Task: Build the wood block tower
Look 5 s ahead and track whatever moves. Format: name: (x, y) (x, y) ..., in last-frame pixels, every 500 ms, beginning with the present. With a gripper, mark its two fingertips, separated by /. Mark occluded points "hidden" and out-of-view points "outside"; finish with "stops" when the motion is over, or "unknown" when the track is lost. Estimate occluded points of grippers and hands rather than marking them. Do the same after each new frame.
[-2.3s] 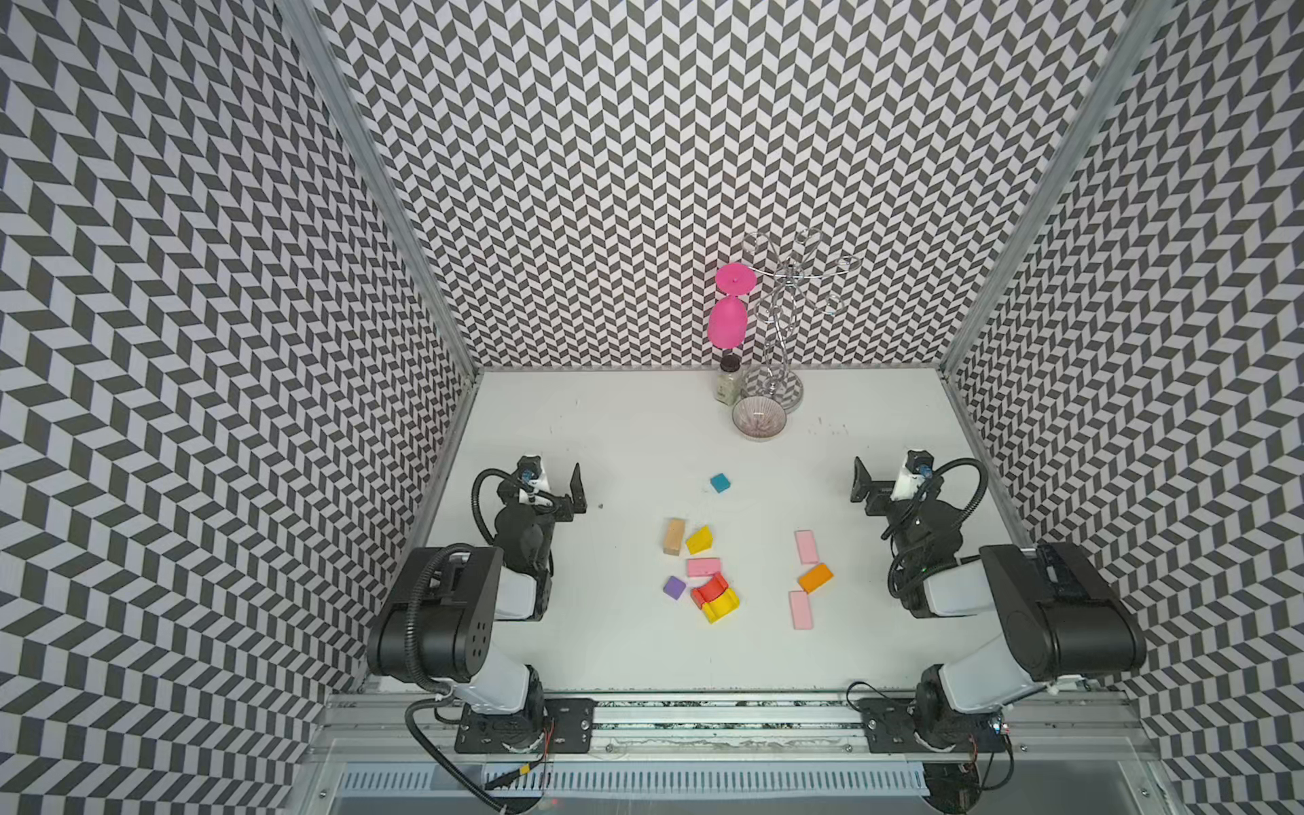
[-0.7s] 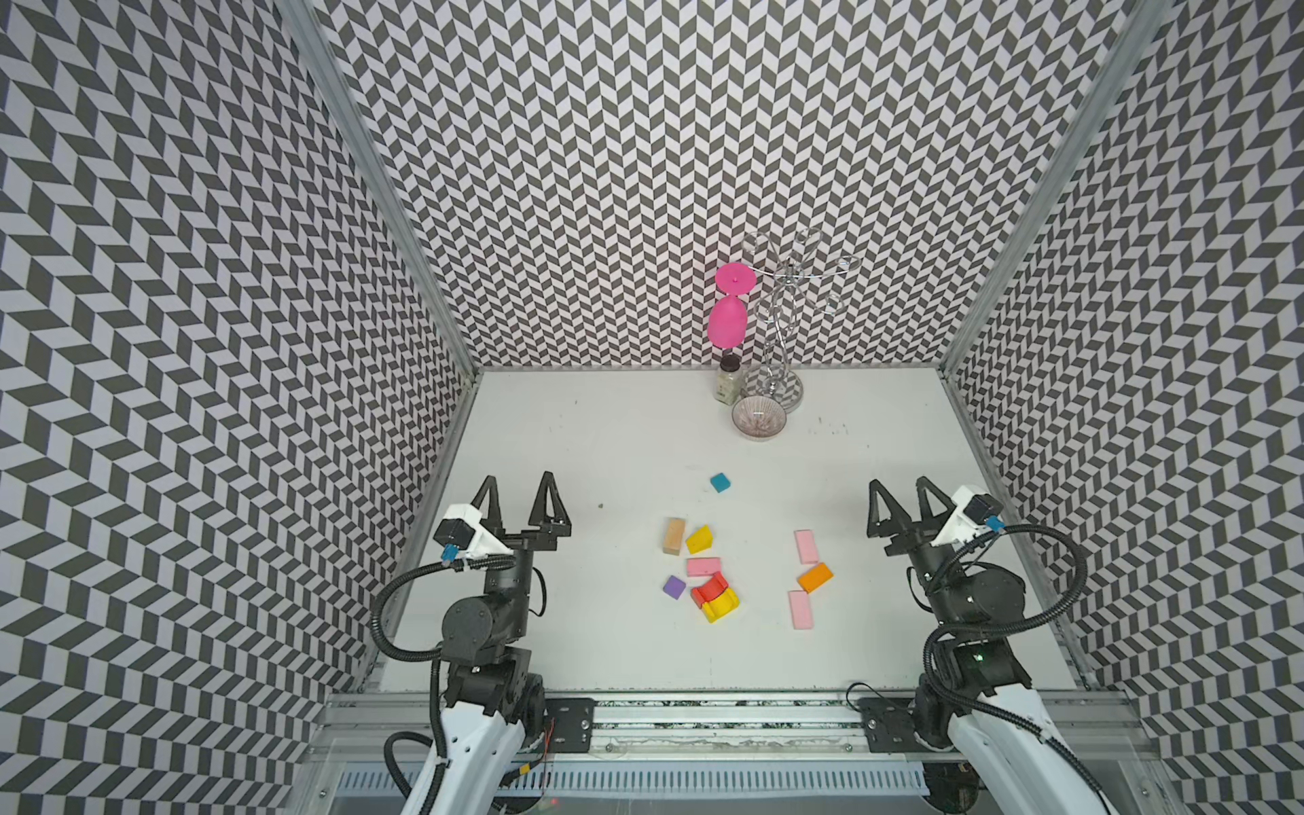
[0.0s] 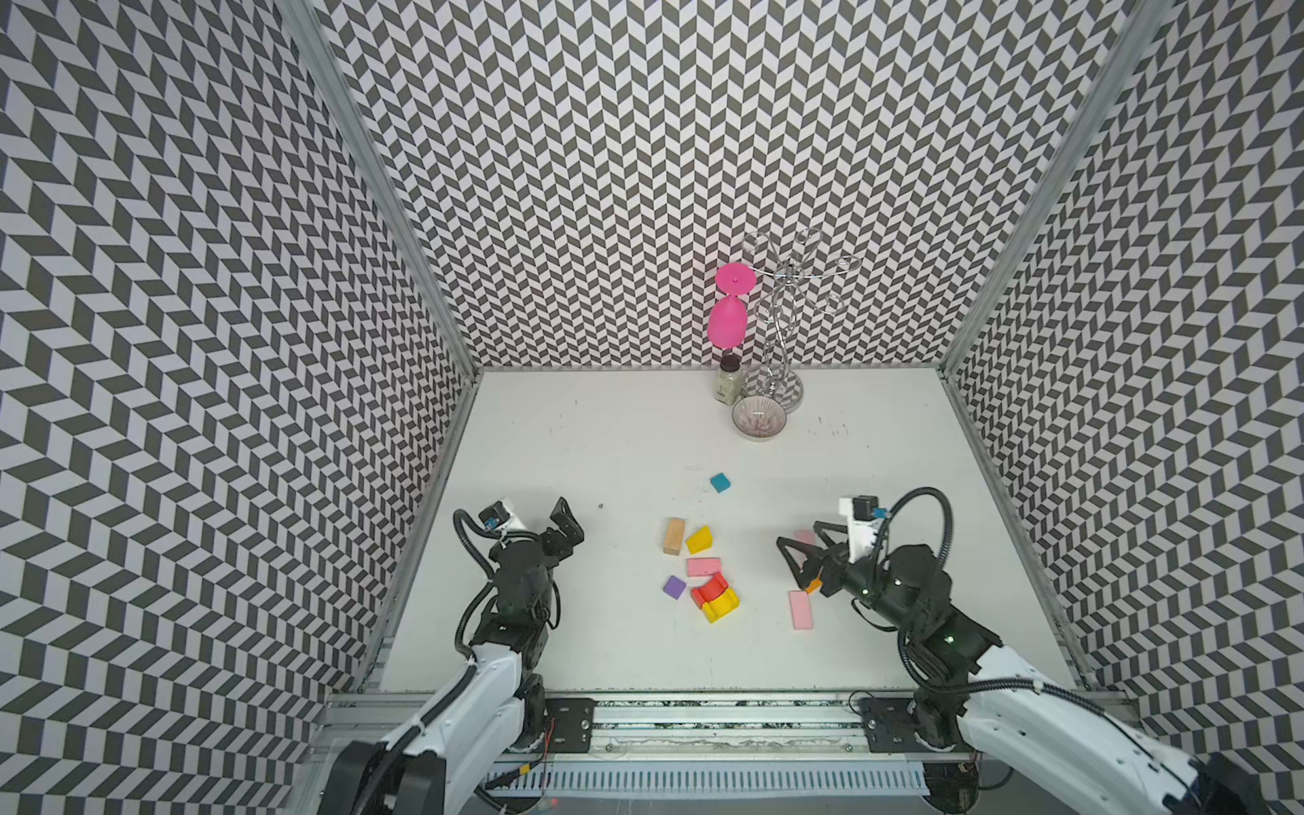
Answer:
yellow arch block: (721, 605) (721, 605) (721, 605) (721, 605) (724, 600) (739, 575) hidden hidden hidden hidden hidden
left gripper: (509, 509)/(562, 497) (529, 496)/(580, 487) (544, 485)/(595, 479) stops
right gripper: (776, 540)/(815, 522) (742, 585)/(777, 560) (705, 623)/(740, 593) (705, 619)/(737, 594) (708, 610)/(739, 591) (724, 582)/(756, 569) (740, 542)/(773, 535) (743, 515)/(780, 512) (732, 511)/(777, 508) (715, 540)/(761, 529) (700, 568)/(747, 551)

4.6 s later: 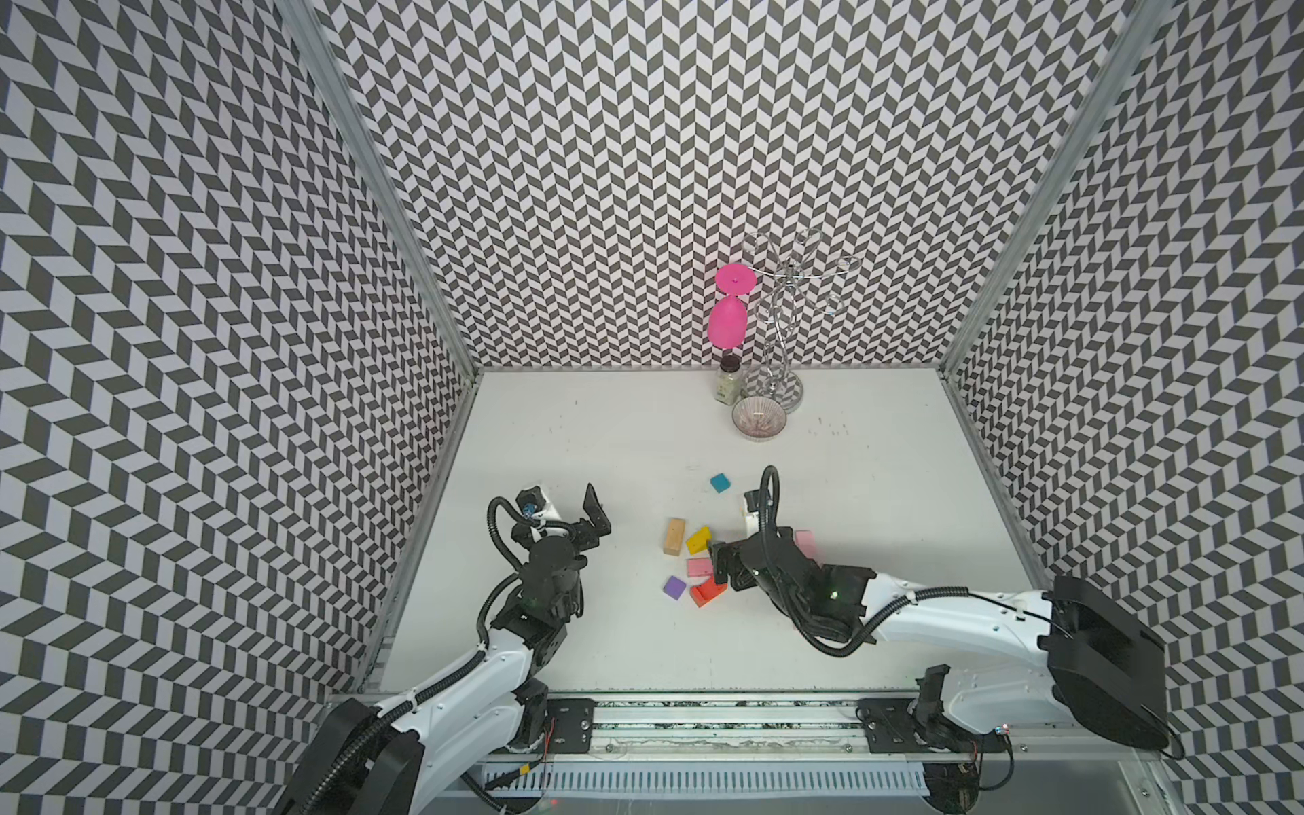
right gripper: (711, 546)/(758, 534) (698, 574)/(745, 555) (685, 601)/(731, 577) (691, 596)/(726, 578) (706, 585)/(740, 575) (733, 554)/(766, 546) (738, 534)/(772, 530) (739, 527)/(774, 525) stops

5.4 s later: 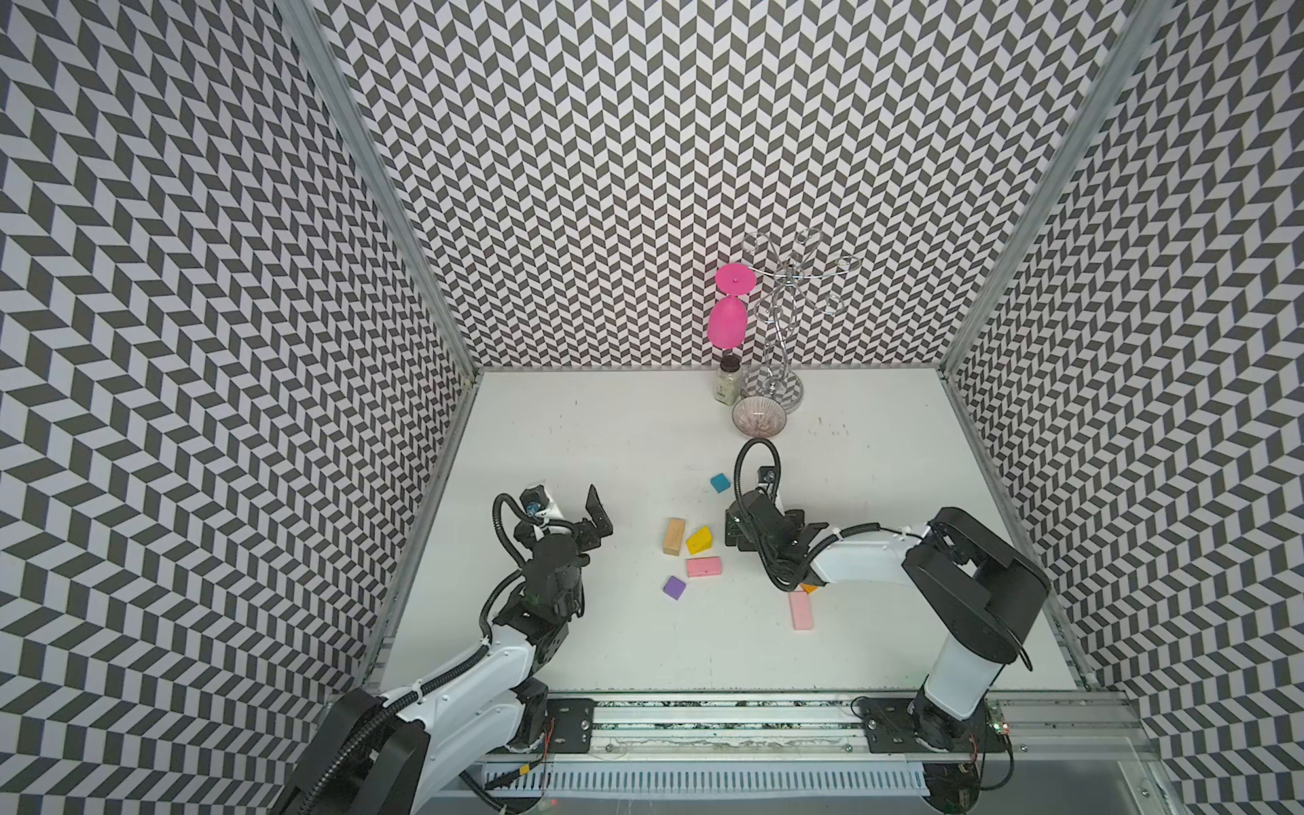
left gripper: (540, 487)/(593, 483) (540, 487)/(593, 483) (540, 487)/(593, 483) (540, 487)/(593, 483) (540, 487)/(593, 483) (540, 487)/(593, 483) (540, 487)/(593, 483) (540, 487)/(593, 483) (541, 486)/(593, 482) (554, 486)/(606, 486) (595, 494)/(645, 504)
right gripper: (729, 518)/(784, 515) (760, 507)/(808, 506) (786, 540)/(831, 540) (777, 555)/(823, 554) (779, 564)/(822, 561) (782, 573)/(821, 568) (779, 577)/(816, 572) (775, 578)/(812, 574) (777, 580)/(813, 576) (772, 553)/(809, 550) (750, 508)/(787, 508)

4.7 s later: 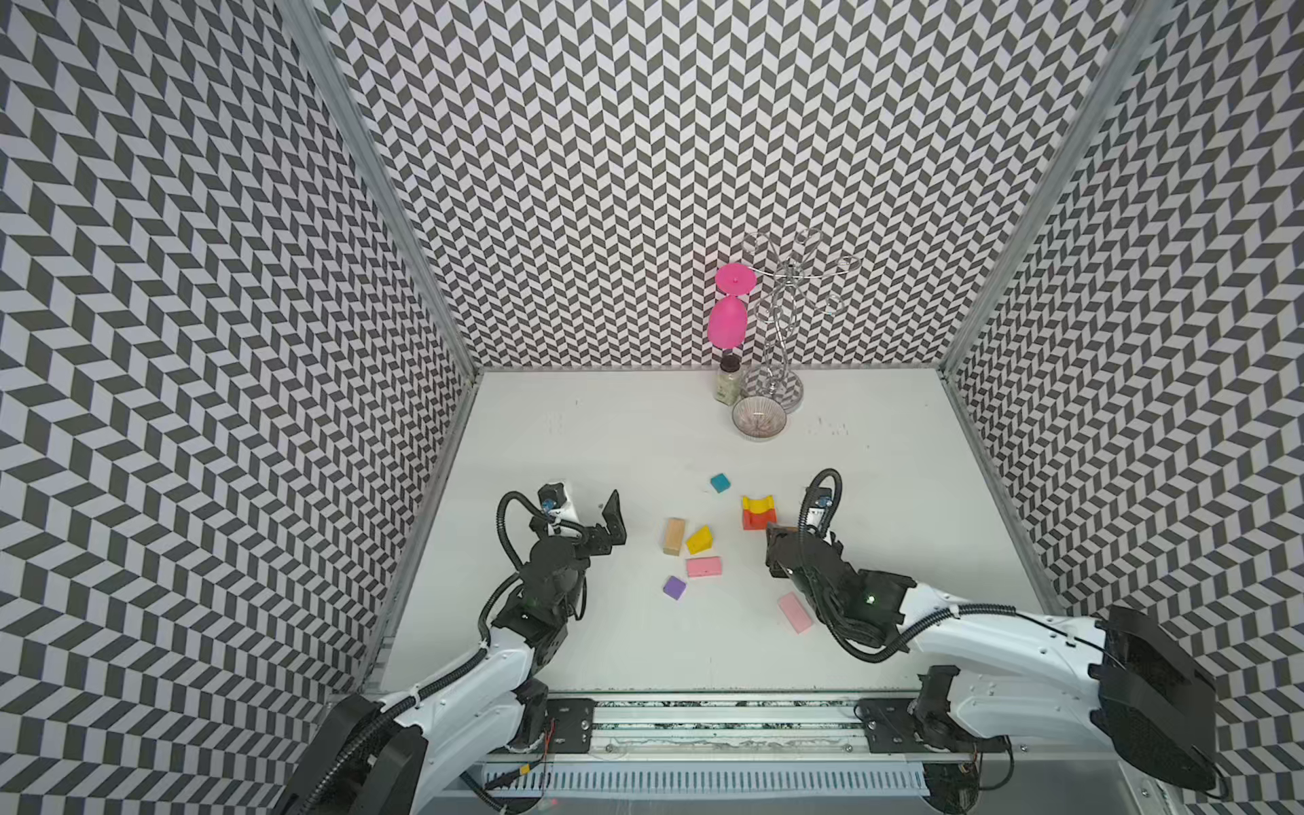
left gripper: (562, 487)/(615, 489) (609, 496)/(656, 509) (628, 499)/(673, 515) stops
right gripper: (768, 534)/(805, 532) (744, 503)/(781, 503) (738, 497)/(774, 497) (738, 497)/(775, 497) (740, 497)/(776, 497) (740, 497)/(776, 497) (739, 497)/(777, 497) (737, 497)/(779, 497) (739, 491)/(786, 491) (762, 496)/(804, 495) (775, 539)/(813, 537)

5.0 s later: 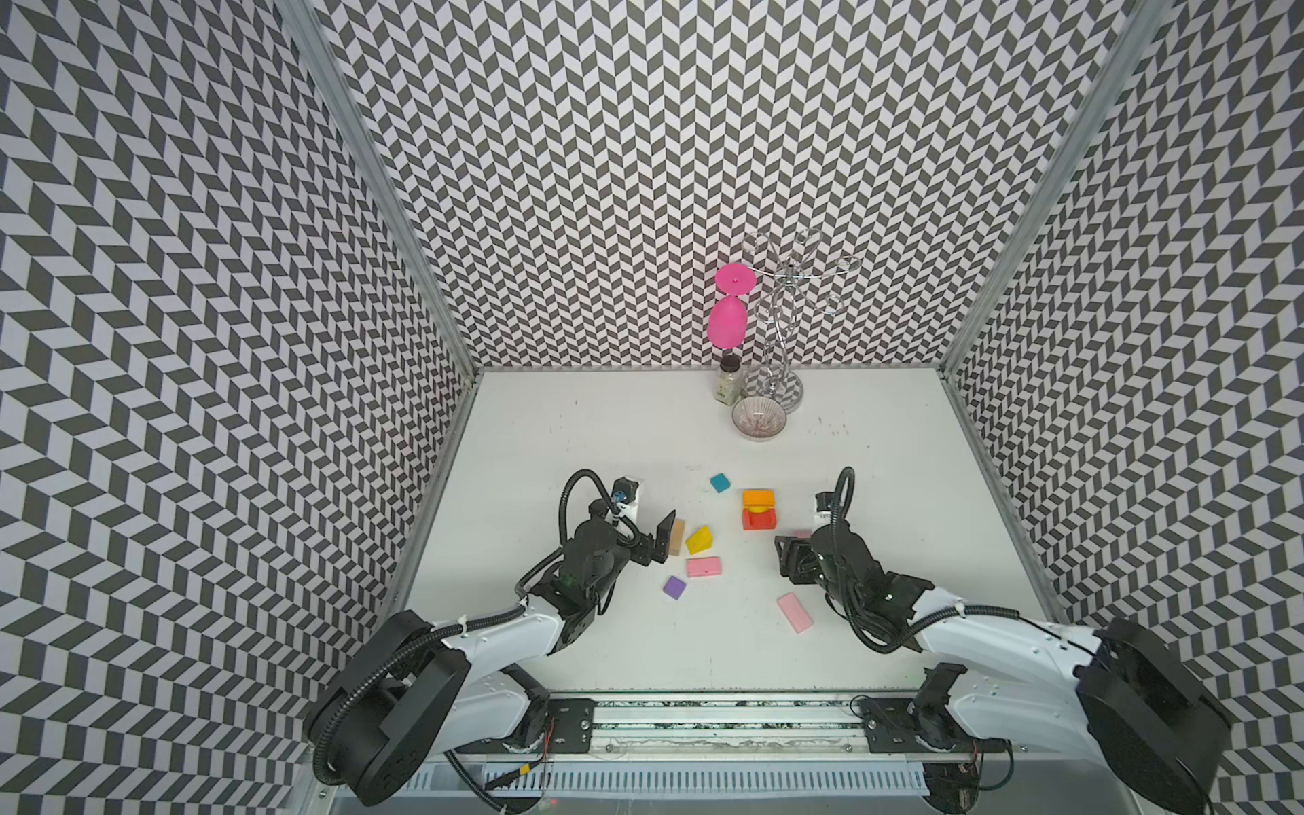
left gripper: (636, 493)/(677, 509) (636, 493)/(674, 509) (636, 493)/(674, 509) (636, 493)/(674, 509) (636, 493)/(674, 509) (637, 493)/(676, 509) (662, 489)/(698, 503) (689, 491)/(717, 499) stops
right gripper: (776, 540)/(815, 538) (764, 526)/(788, 524) (751, 530)/(767, 529) (748, 523)/(759, 523) (756, 521)/(766, 521) (778, 520)/(788, 520) (778, 526)/(786, 524) stops

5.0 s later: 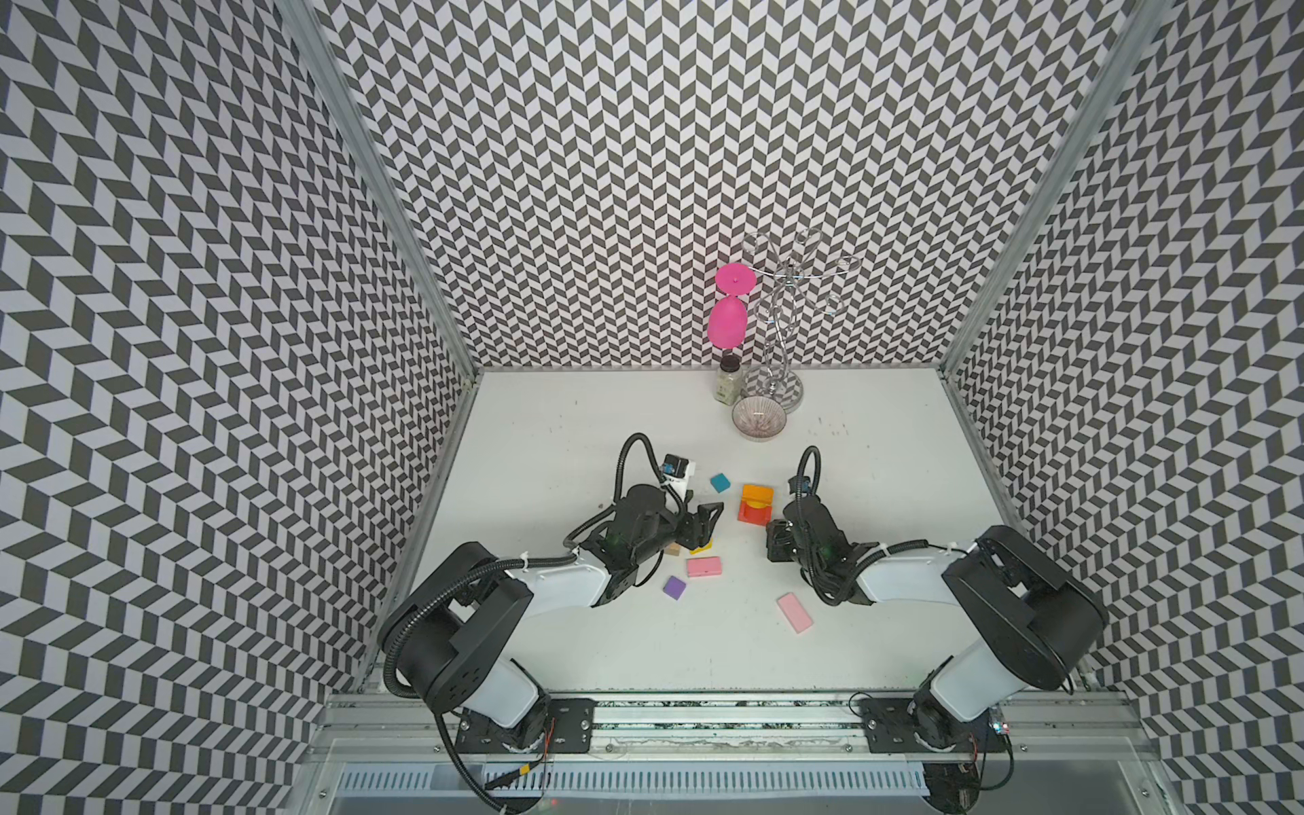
left gripper: (695, 491)/(723, 503) (695, 491)/(723, 503) (703, 497)/(723, 505) (721, 499)/(729, 505) (732, 505)/(737, 509) (736, 507)/(740, 511) (736, 506)/(740, 510) (736, 507)/(740, 511) (738, 505)/(742, 509) (736, 505)/(740, 509) (725, 487)/(731, 491)
right gripper: (768, 524)/(776, 522) (768, 522)/(776, 520) (772, 518)/(780, 515) (793, 524)/(801, 522) (795, 524)/(803, 522) (795, 526)/(803, 524) stops

